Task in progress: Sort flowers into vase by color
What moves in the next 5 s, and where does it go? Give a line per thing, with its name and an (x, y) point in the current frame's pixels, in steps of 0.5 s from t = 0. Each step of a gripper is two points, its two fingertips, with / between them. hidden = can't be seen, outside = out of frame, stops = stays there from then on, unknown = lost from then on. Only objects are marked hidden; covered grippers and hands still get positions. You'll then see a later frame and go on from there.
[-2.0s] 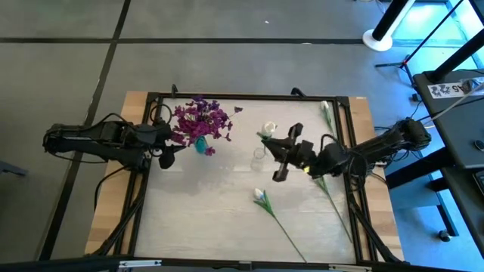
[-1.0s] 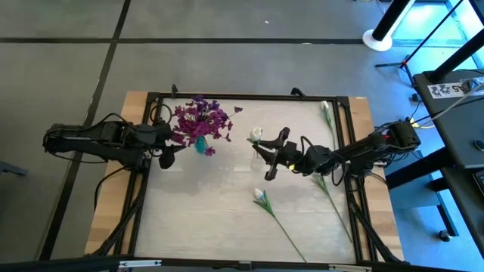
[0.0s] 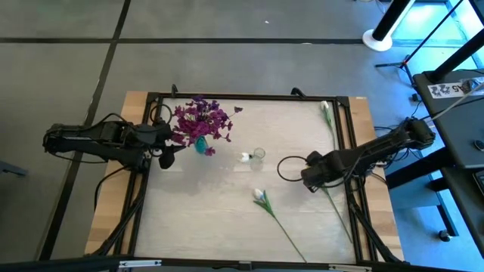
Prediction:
white tulip: (329, 197) (329, 197) (313, 190) (289, 178) (276, 160) (262, 142) (264, 146) (266, 143) (268, 138) stops
robot's right gripper: (316, 177)/(323, 171) (316, 185)/(323, 180) (296, 183)/(297, 182) (281, 170)/(281, 169) (264, 122)/(264, 122) (259, 128)/(260, 126) (272, 143)/(277, 131) (282, 178)/(287, 167) (272, 201)/(278, 192) (264, 208)/(271, 199) (265, 208)/(267, 203)

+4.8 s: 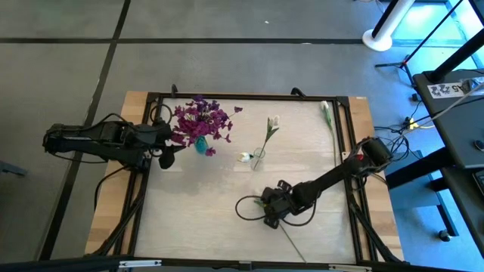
white tulip: (275, 218) (268, 216) (266, 189) (256, 141) (257, 133) (257, 138) (251, 137) stops
robot's right gripper: (265, 210)/(269, 201) (254, 217)/(254, 216) (257, 186)/(257, 185) (249, 129)/(250, 129) (255, 128)/(255, 128) (253, 137)/(257, 131) (272, 151)/(277, 139) (317, 140)/(326, 133) (323, 118)/(333, 116) (322, 113)/(330, 113) (326, 122)/(326, 122)

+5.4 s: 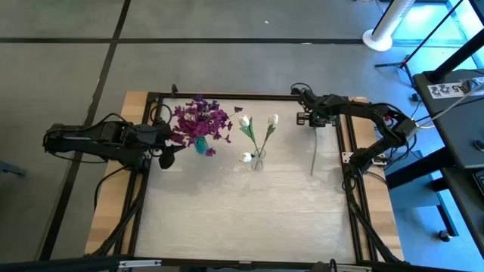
white tulip: (314, 130) (309, 125) (303, 119) (294, 142) (285, 162) (274, 176) (272, 152) (266, 134) (260, 135) (258, 140) (253, 141)
robot's left gripper: (182, 137)/(185, 147) (182, 137)/(185, 147) (182, 137)/(185, 147) (182, 137)/(185, 147) (182, 137)/(185, 147) (182, 137)/(185, 147) (182, 137)/(185, 147) (182, 137)/(185, 147) (182, 137)/(185, 147) (183, 138)/(186, 147) (181, 146)/(180, 155)
robot's right gripper: (314, 125)/(314, 125) (309, 128)/(316, 128) (302, 112)/(302, 112) (288, 123)/(288, 123) (282, 165)/(282, 165) (269, 176)/(269, 176) (266, 151)/(266, 151) (262, 125)/(262, 125) (257, 128)/(257, 128) (253, 134)/(254, 131) (251, 142)/(255, 131)

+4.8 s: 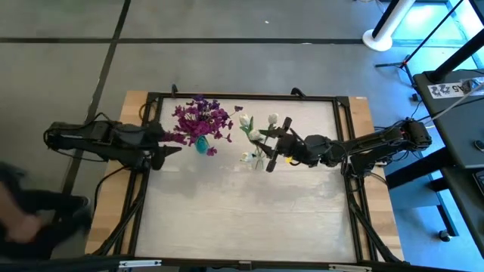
white tulip: (256, 143) (248, 139) stops
robot's left gripper: (180, 140)/(182, 149) (185, 164)/(182, 174) (179, 194)/(170, 204) (186, 180)/(180, 191) (192, 176)/(187, 186) stops
robot's right gripper: (252, 139)/(255, 131) (252, 143)/(257, 131) (257, 162)/(260, 147) (262, 153)/(262, 138) (290, 154)/(290, 141) (302, 154)/(303, 142) (305, 147)/(305, 145) (306, 144)/(306, 144) stops

